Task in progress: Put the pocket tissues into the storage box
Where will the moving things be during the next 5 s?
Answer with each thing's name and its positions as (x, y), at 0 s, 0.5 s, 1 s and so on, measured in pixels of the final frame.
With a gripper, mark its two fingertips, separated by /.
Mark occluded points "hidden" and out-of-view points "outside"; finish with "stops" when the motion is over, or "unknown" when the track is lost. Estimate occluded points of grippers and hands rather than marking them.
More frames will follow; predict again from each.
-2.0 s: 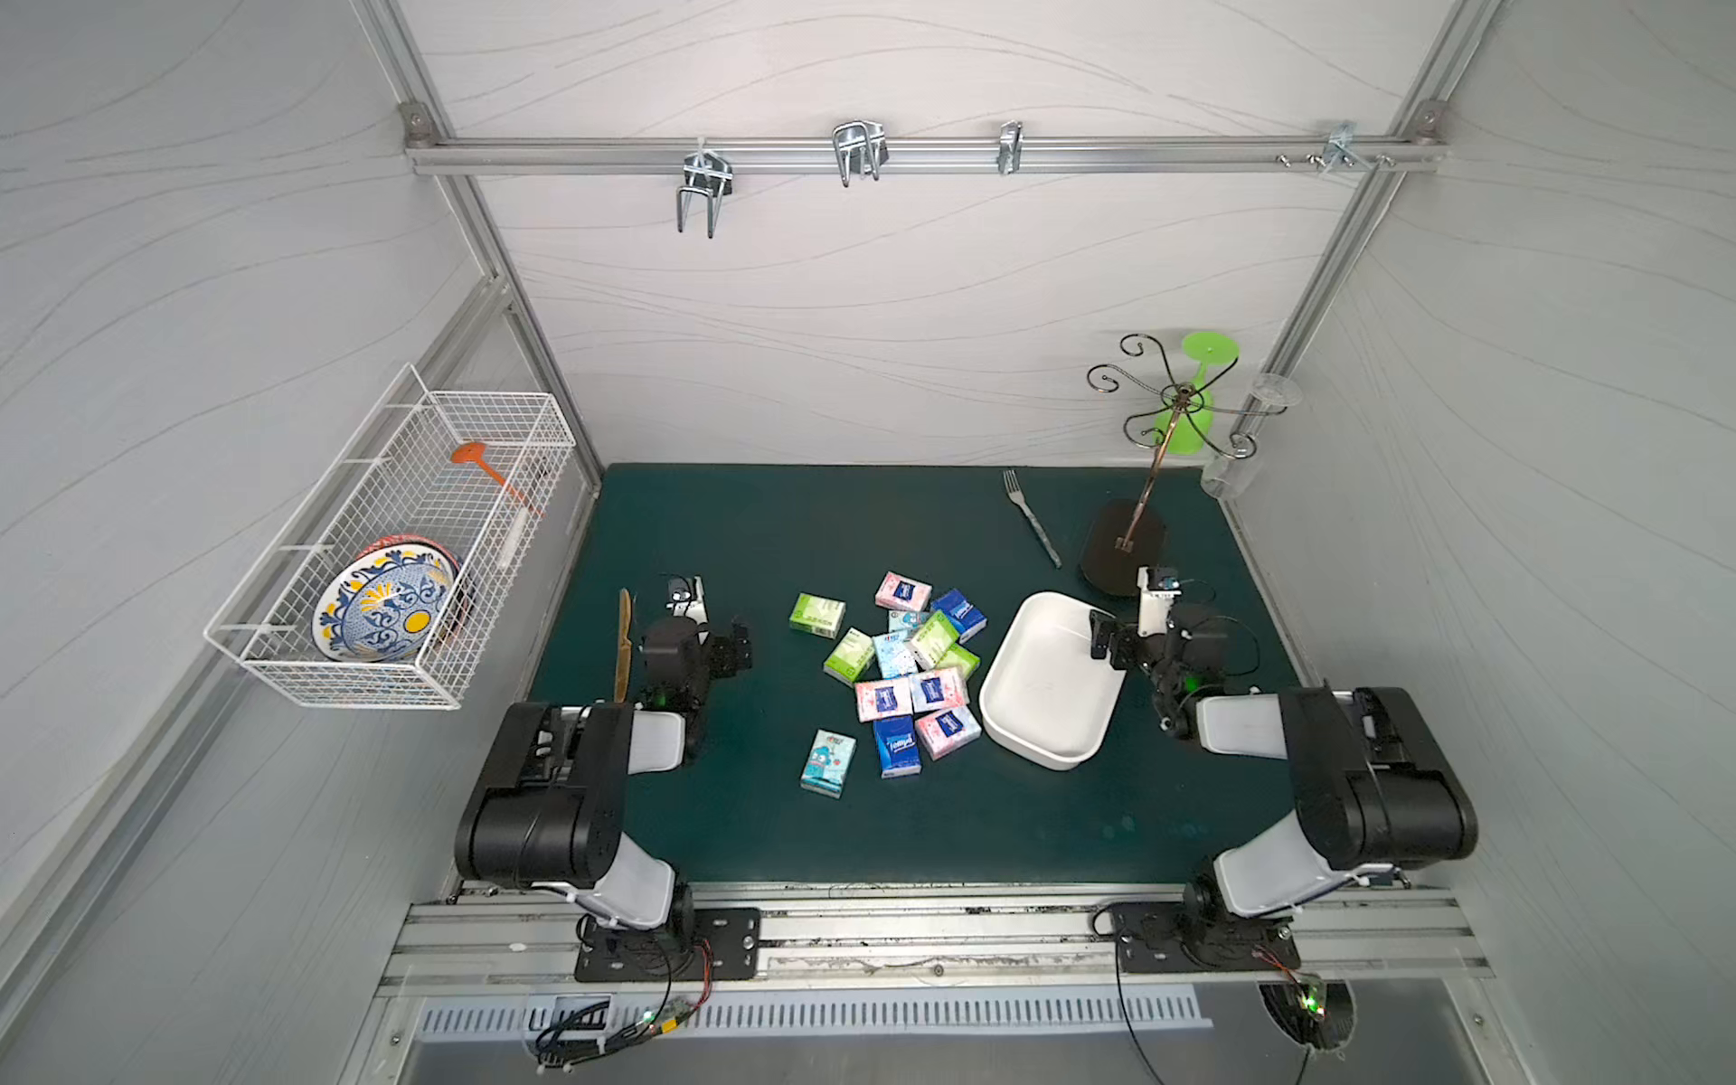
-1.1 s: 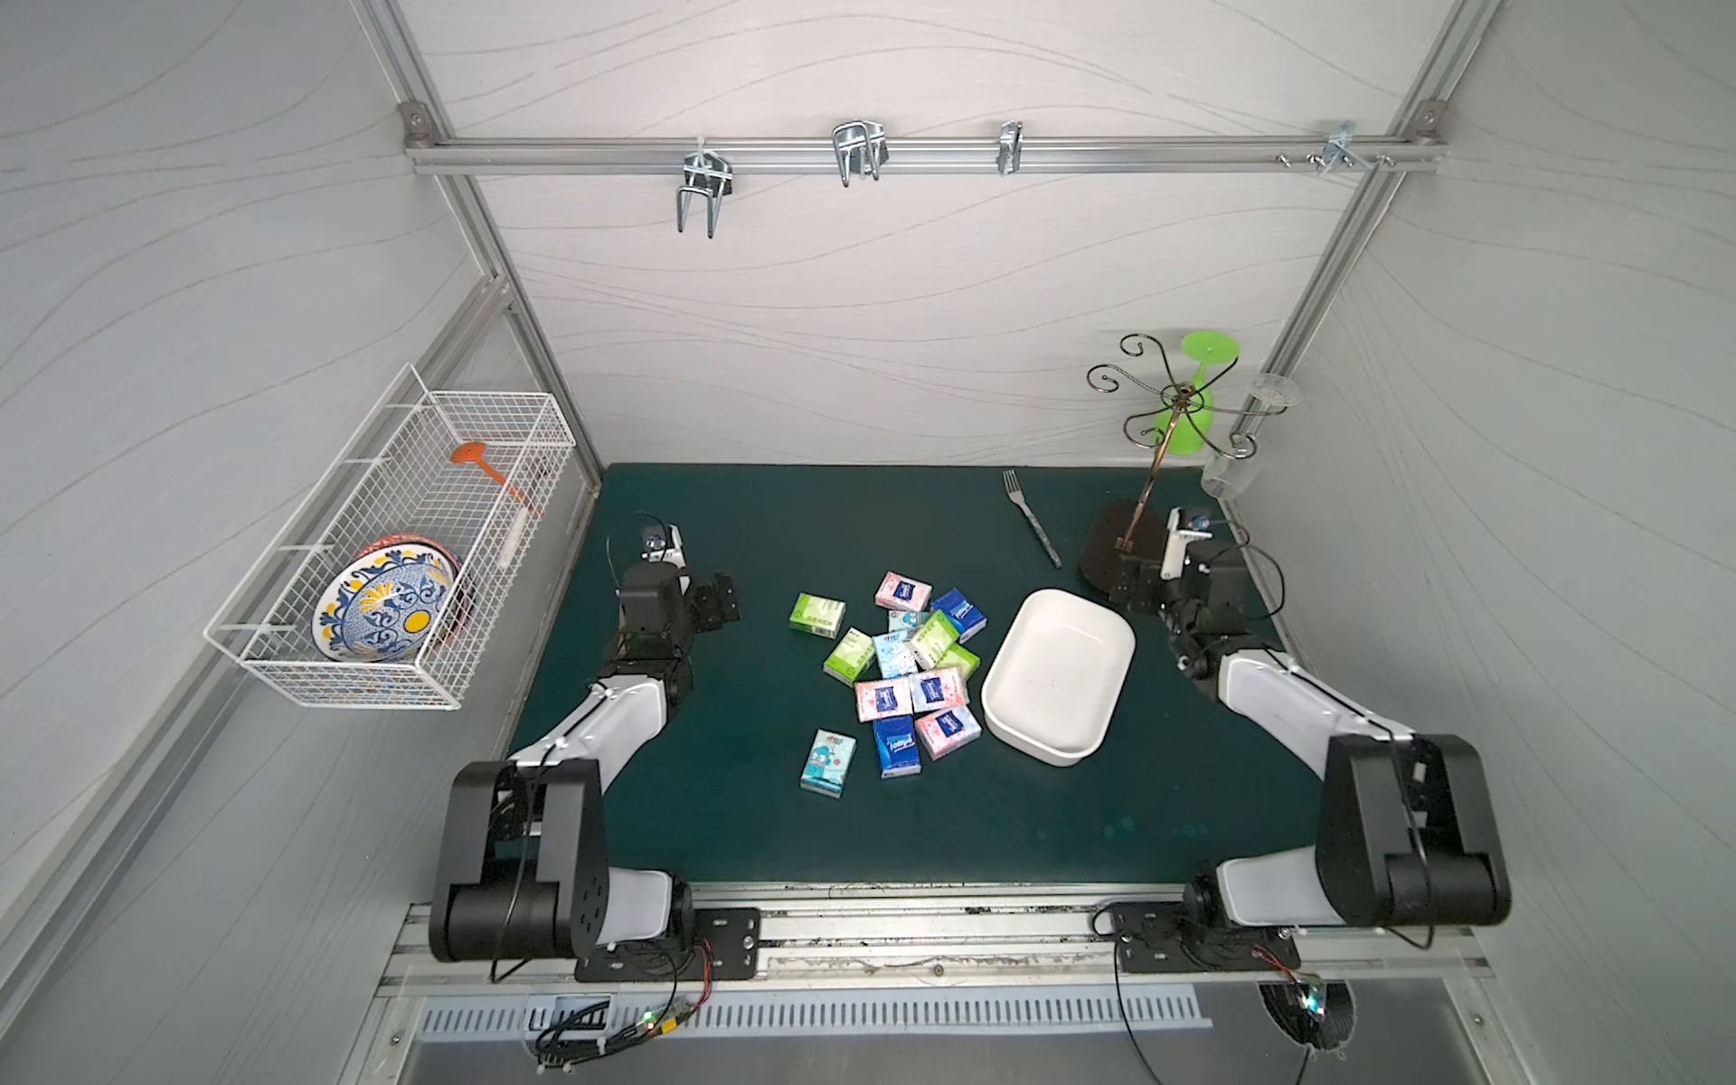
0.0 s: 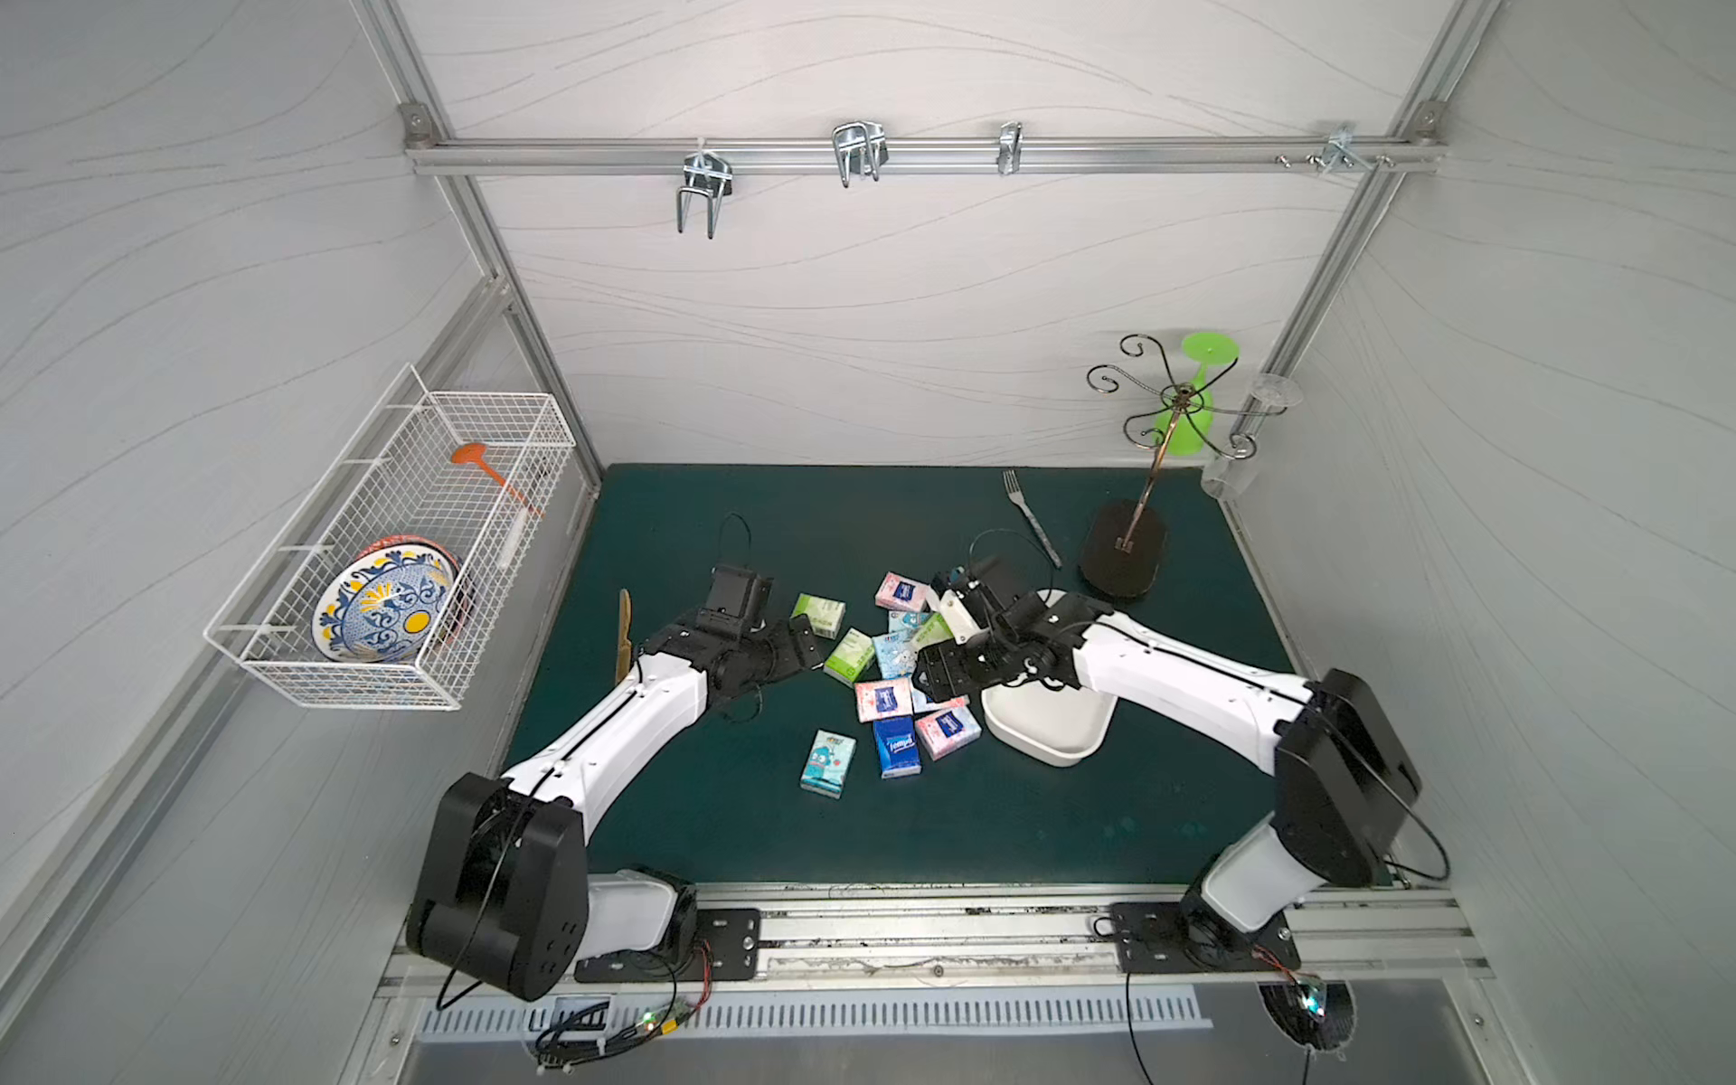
pink tissue pack: (936, 689) (939, 685) (941, 682) (944, 678) (1063, 659) (1059, 655) (1041, 649) (1039, 651) hidden hidden hidden
right gripper: (928, 700)/(917, 670) (939, 694)/(929, 665) (949, 689)/(940, 661) (960, 684)/(952, 656) (1069, 665)/(1076, 637) (1066, 665)/(1055, 636) (1058, 666)/(1033, 631) (1045, 675)/(1015, 633) (949, 697)/(937, 660) (942, 701)/(929, 667) (968, 721)/(956, 690)

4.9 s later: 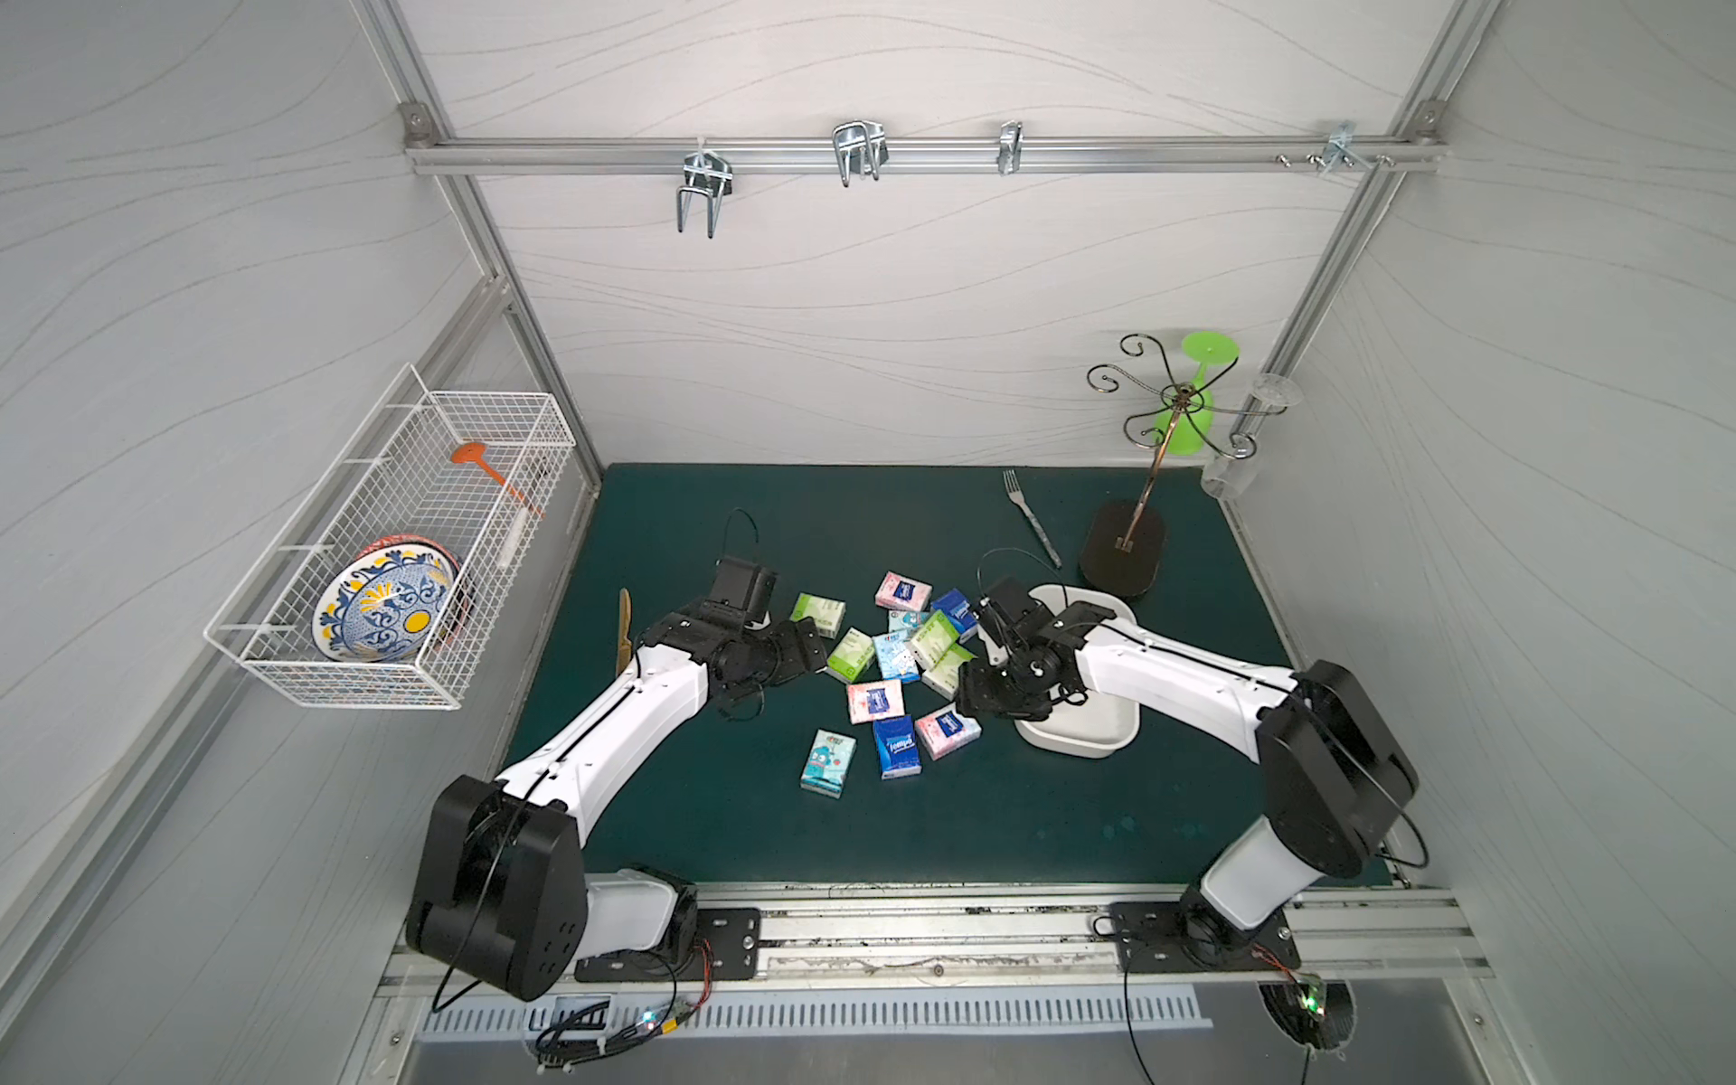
pink tissue pack: (947, 730) (947, 730) (947, 730) (946, 730) (946, 727) (961, 710) (994, 681) (1026, 652) (1052, 629) hidden hidden
right gripper: (968, 719)/(958, 689) (968, 728)/(951, 695) (968, 738)/(945, 701) (966, 743)/(940, 707) (960, 740)/(938, 711) (975, 721)/(953, 696) (1006, 692)/(982, 675) (1038, 663)/(1012, 654) (1057, 642)/(1030, 638) (1027, 653)/(1000, 639) (967, 711)/(935, 701)

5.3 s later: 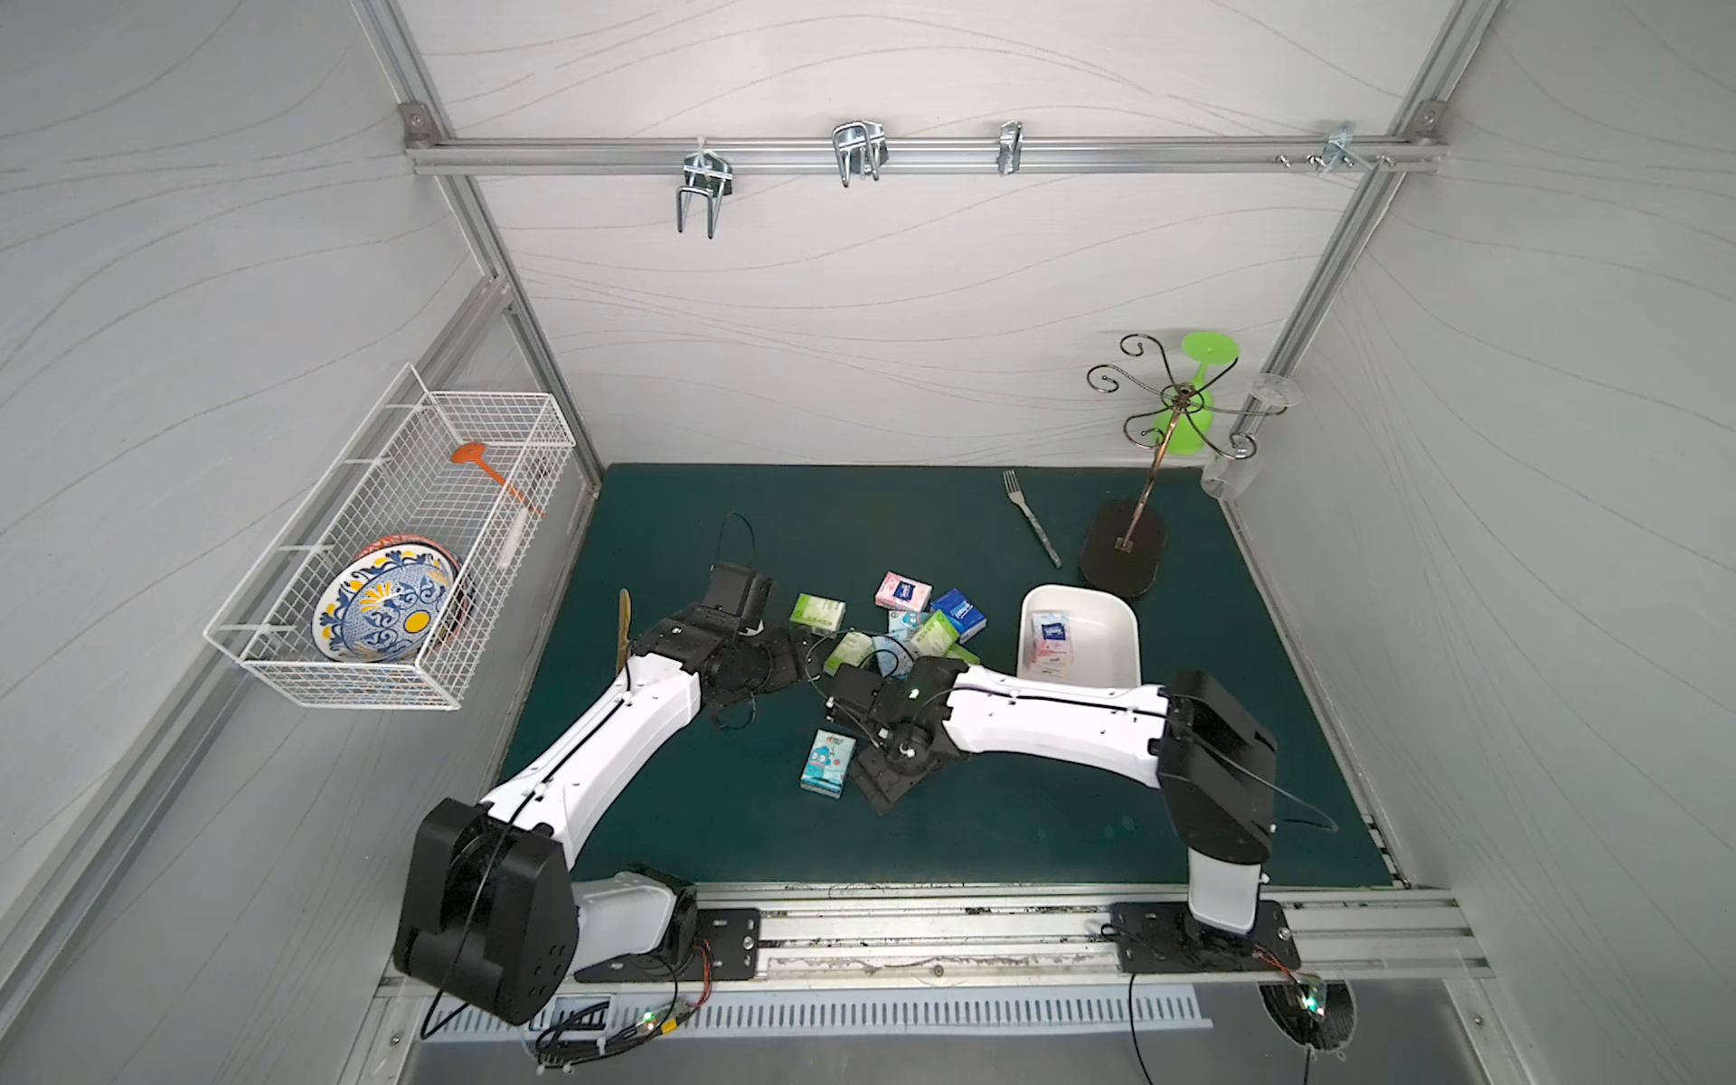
left gripper: (808, 632)/(819, 673) (791, 629)/(804, 674) (773, 627)/(789, 675) (796, 644)/(807, 686) (814, 655)/(821, 693) (821, 656)/(826, 694) (818, 653)/(825, 693) stops
right gripper: (903, 789)/(865, 792) (909, 777)/(873, 781) (914, 765)/(882, 770) (962, 714)/(942, 703) (1031, 676)/(1021, 653) (1093, 661)/(1082, 639) (1093, 658)/(1068, 653) (1097, 653)/(1061, 649) (1051, 668)/(1017, 652) (965, 681)/(939, 651) (955, 655)/(918, 629)

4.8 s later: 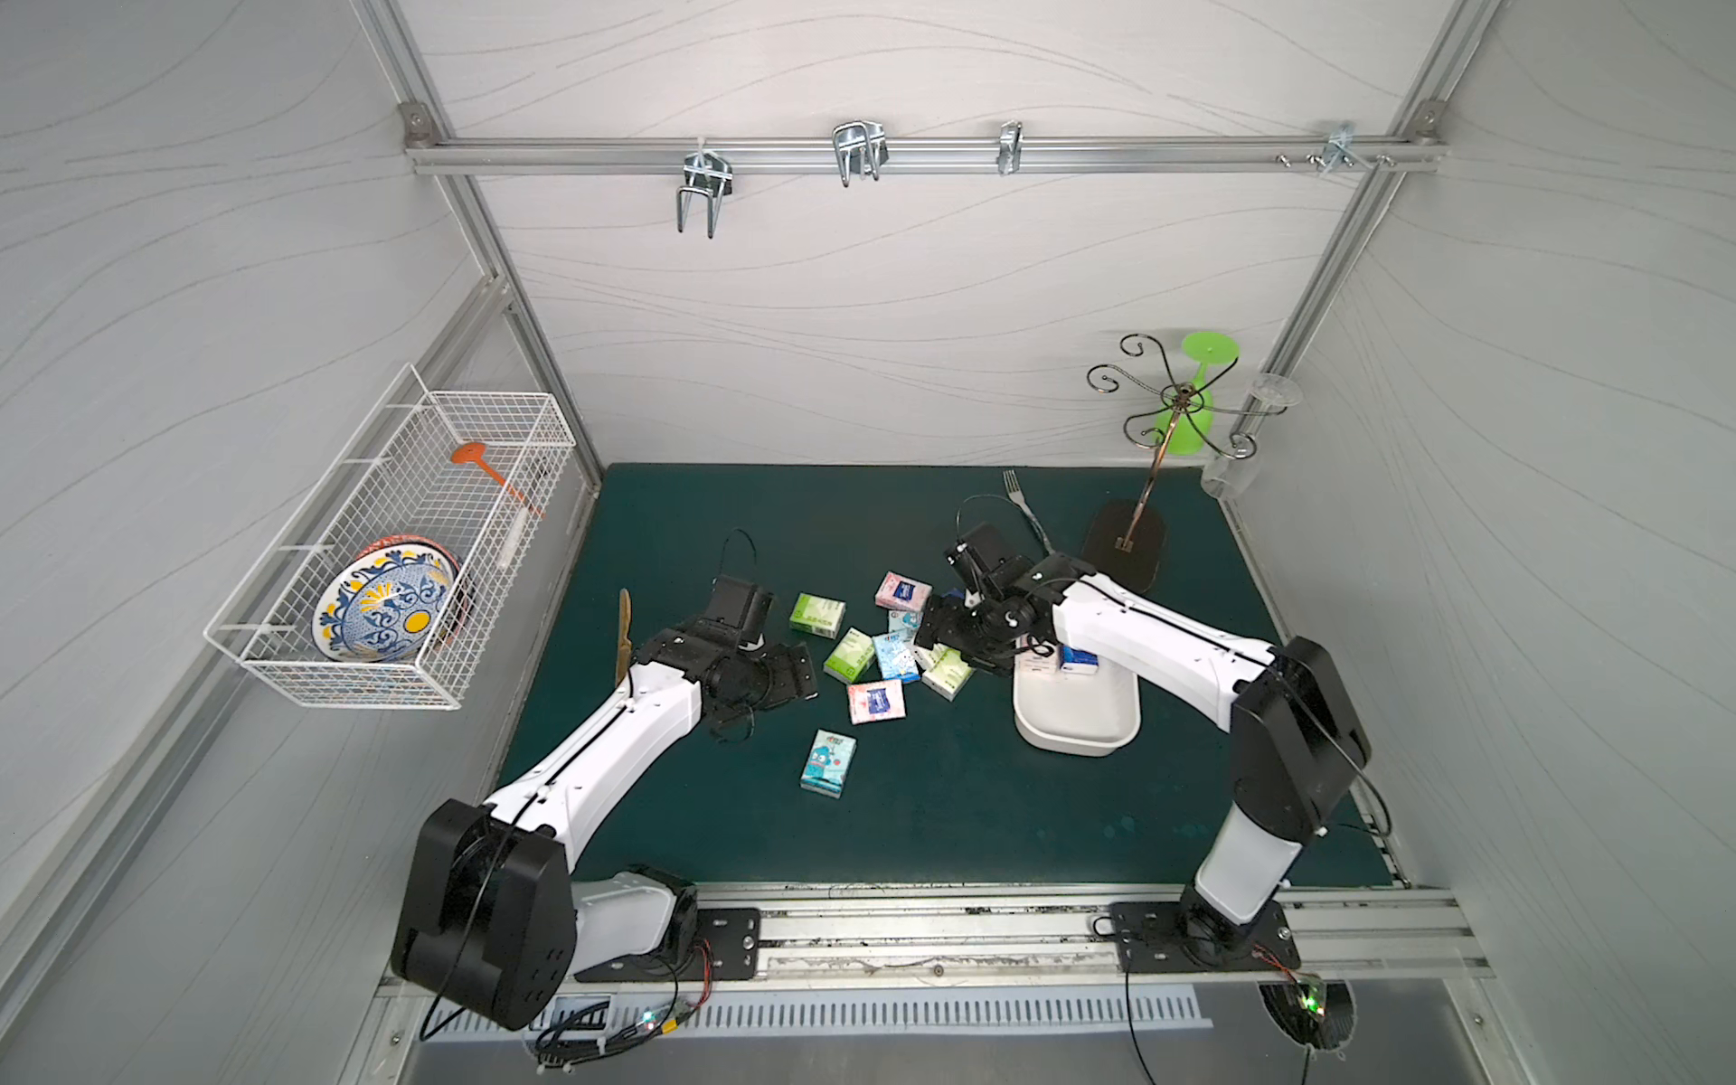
green tissue pack: (933, 637) (933, 640) (930, 640) (930, 629) (998, 616) (1093, 637) (1085, 638) (1078, 640) (1077, 640) hidden hidden
right gripper: (955, 656)/(920, 635) (955, 654)/(917, 621) (947, 654)/(917, 629) (944, 640)/(917, 618) (1006, 632)/(990, 610) (1099, 654)/(1077, 635) (1099, 643)/(1066, 636) (1101, 634)/(1057, 630) (1039, 663)/(1000, 652) (969, 693)/(926, 673) (967, 688)/(922, 661)

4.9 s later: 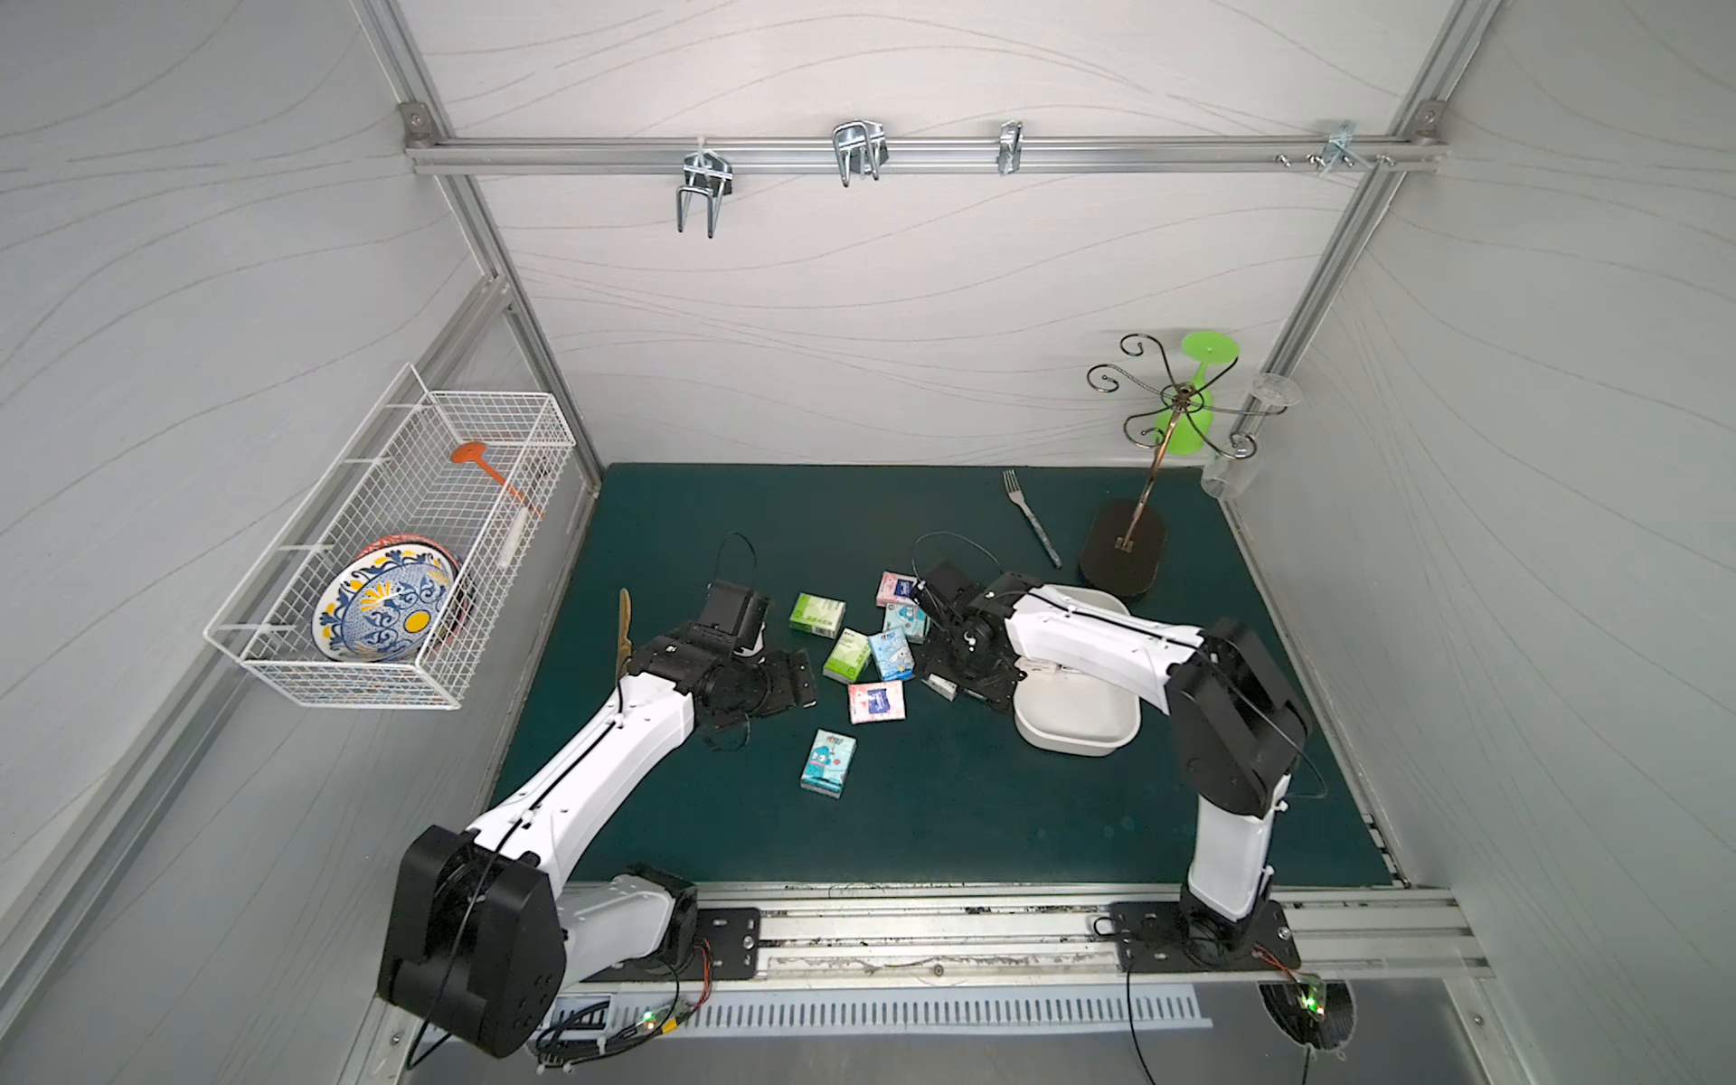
green tissue pack: (949, 670) (947, 670) (947, 670) (935, 660) (971, 637) (1060, 614) (1101, 622) (1111, 635) (1115, 640) (1115, 640) hidden
right gripper: (968, 689)/(922, 662) (964, 683)/(922, 655) (960, 678)/(928, 656) (950, 665)/(918, 651) (986, 647)/(959, 635) (1074, 629)/(1053, 615) (1114, 628)/(1089, 618) (1123, 633)/(1093, 625) (1131, 624)/(1088, 616) (1009, 643)/(971, 627) (901, 678)/(863, 675)

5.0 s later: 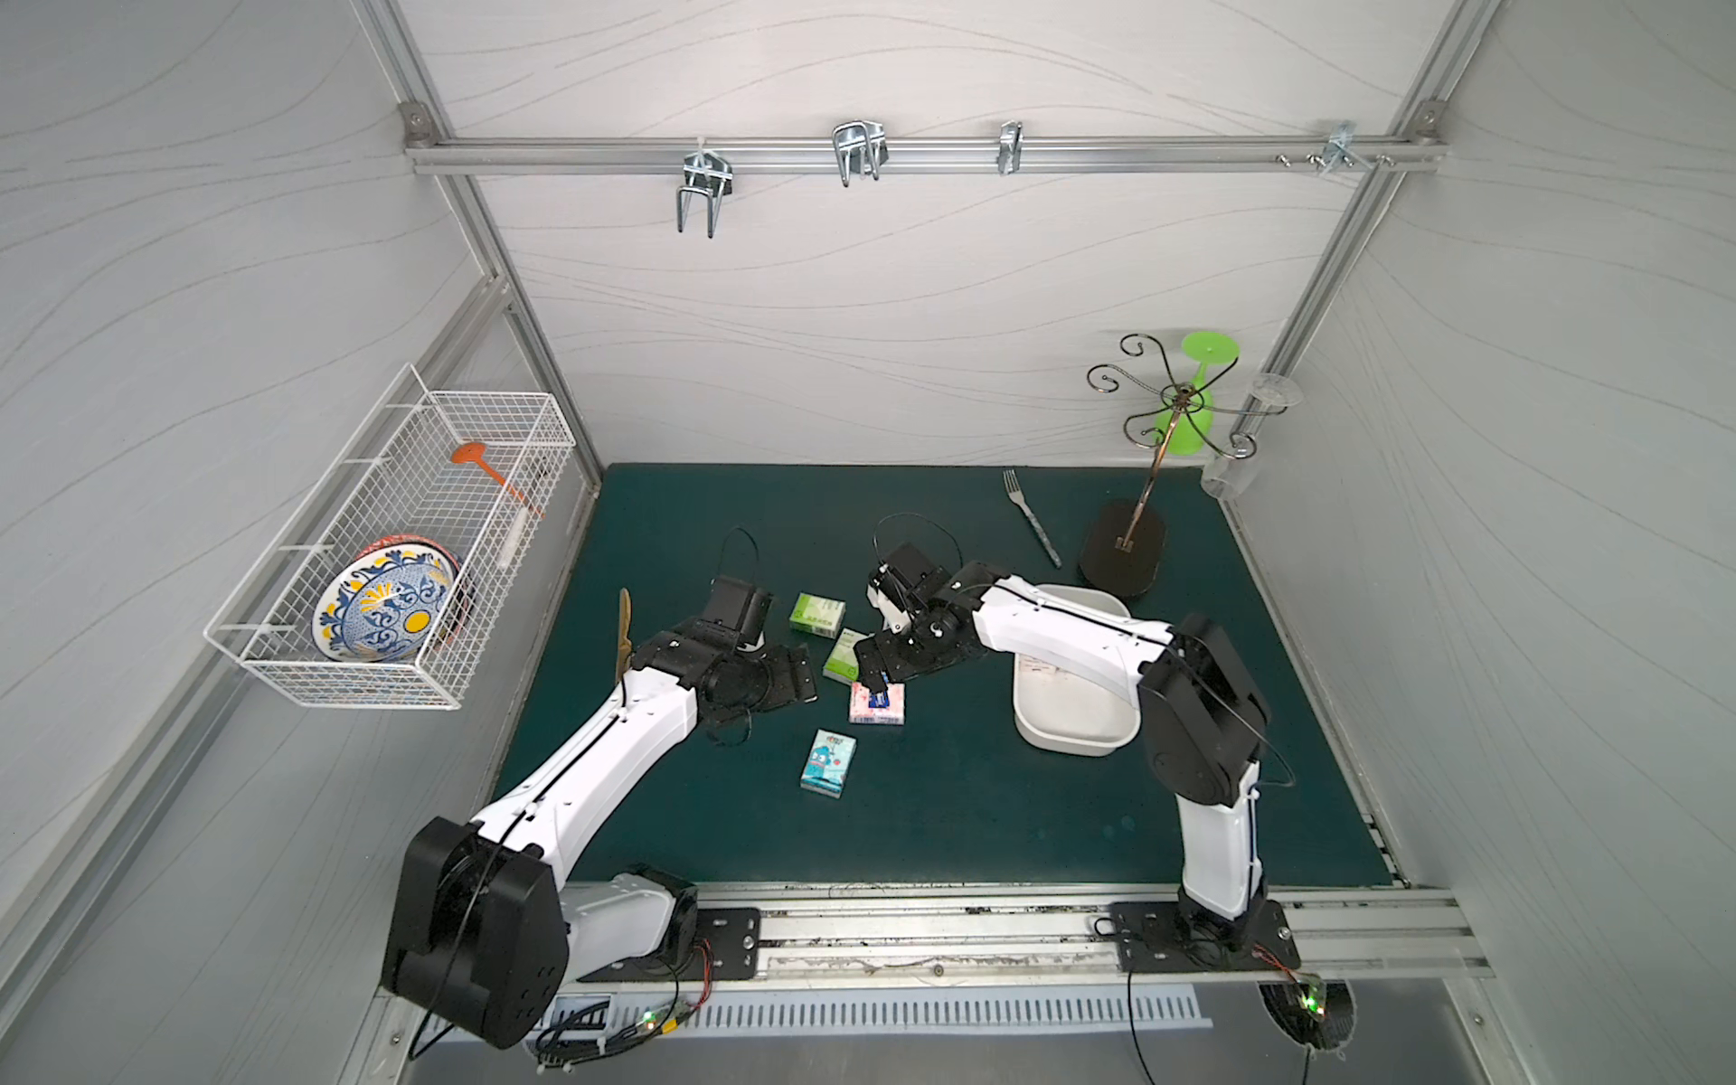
light blue tissue pack: hidden (892, 656) (896, 656) (906, 648) (985, 651) (1053, 681) (1051, 694) (1036, 690) stops
left gripper: (806, 654)/(816, 697) (803, 654)/(814, 699) (803, 654)/(814, 700) (803, 652)/(812, 698) (806, 654)/(814, 699) (810, 655)/(818, 698) (811, 654)/(819, 697) (811, 654)/(819, 697) (802, 655)/(812, 699) (780, 659)/(794, 703) (765, 661)/(781, 705)
right gripper: (901, 678)/(863, 675) (910, 669)/(865, 669) (913, 660)/(874, 660) (922, 647)/(889, 647) (1004, 648)/(970, 643) (1073, 678)/(1036, 668) (1070, 690)/(1034, 680) (1061, 679)/(1019, 670) (1009, 685)/(964, 677) (889, 713)/(851, 710) (876, 713)/(840, 704)

